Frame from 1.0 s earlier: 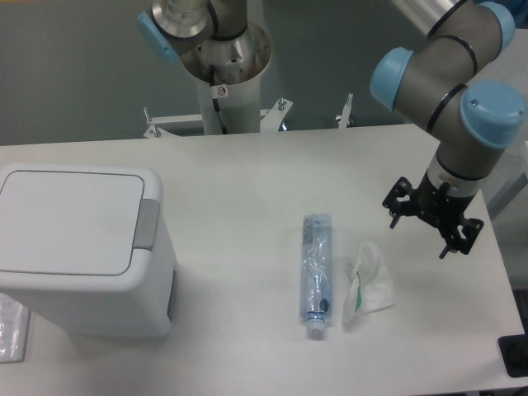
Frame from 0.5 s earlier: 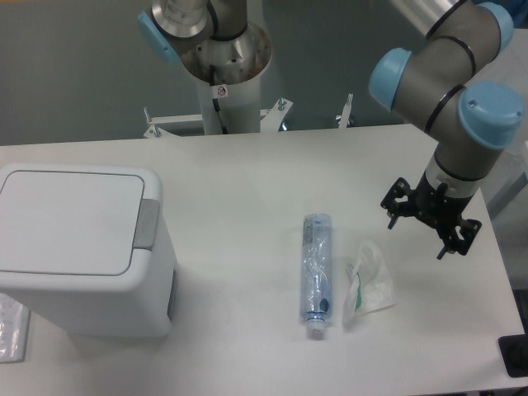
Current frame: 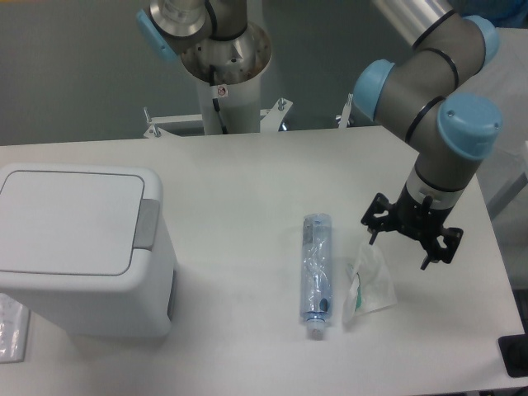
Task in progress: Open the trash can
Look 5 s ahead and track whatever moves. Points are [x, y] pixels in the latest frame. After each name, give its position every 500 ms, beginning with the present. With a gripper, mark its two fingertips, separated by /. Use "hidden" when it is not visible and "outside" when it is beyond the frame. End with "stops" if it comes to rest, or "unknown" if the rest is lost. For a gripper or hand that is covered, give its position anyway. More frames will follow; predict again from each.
white trash can lid: [68, 222] [68, 222] [68, 222] [68, 222] [68, 222] [68, 222] [68, 222] [68, 222] [68, 222] [57, 215] [7, 186]
gripper: [422, 267]/[373, 246] [406, 284]/[353, 269] [348, 283]/[288, 266] [282, 272]/[219, 250] [247, 263]/[183, 242] [223, 265]/[160, 244] [221, 265]/[160, 244] [209, 258]/[148, 237] [203, 258]/[142, 238] stops

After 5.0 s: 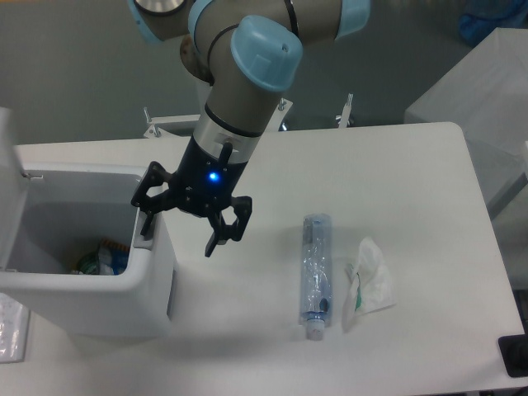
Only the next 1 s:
white trash can lid: [7, 186] [7, 201] [7, 201]
gripper: [204, 257]/[143, 238] [220, 268]/[156, 247] [368, 285]/[307, 272]

